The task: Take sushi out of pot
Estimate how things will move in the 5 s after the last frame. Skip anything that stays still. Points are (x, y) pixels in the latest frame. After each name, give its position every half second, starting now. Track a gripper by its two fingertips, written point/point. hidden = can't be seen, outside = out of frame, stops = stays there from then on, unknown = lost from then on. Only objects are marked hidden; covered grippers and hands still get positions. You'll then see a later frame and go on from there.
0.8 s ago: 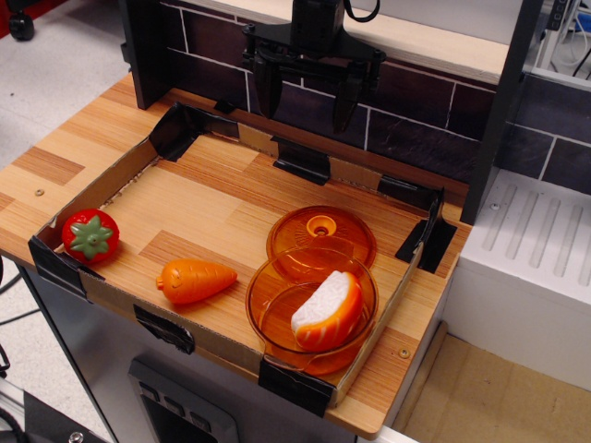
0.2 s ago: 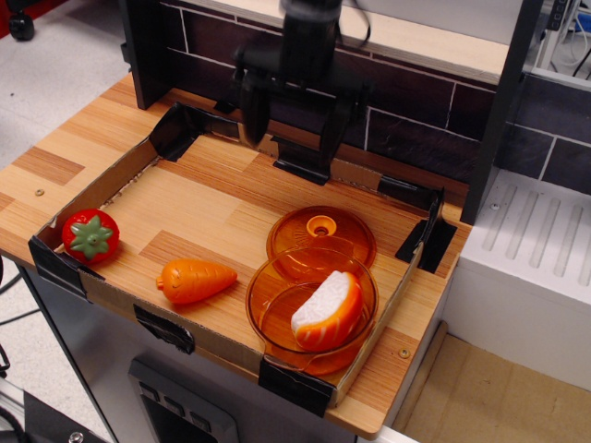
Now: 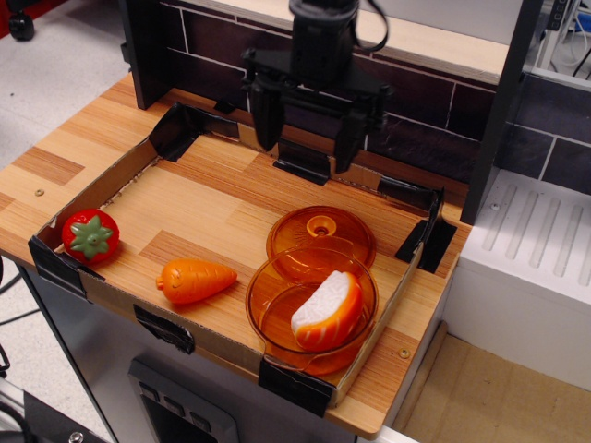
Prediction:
salmon sushi toy: (327, 311) (327, 311) (326, 311) (324, 309) (322, 308) (325, 299) (320, 288) (301, 199) (279, 151) (252, 166) (224, 181)
black robot gripper: (268, 150)/(342, 172) (274, 193)/(345, 224) (277, 231)/(347, 268) (278, 263)/(345, 300) (279, 294)/(344, 332) (283, 305)/(344, 338) (287, 302)/(337, 330) (269, 216)/(321, 236) (245, 170)/(300, 185) (212, 182)/(271, 201) (180, 195)/(242, 217)

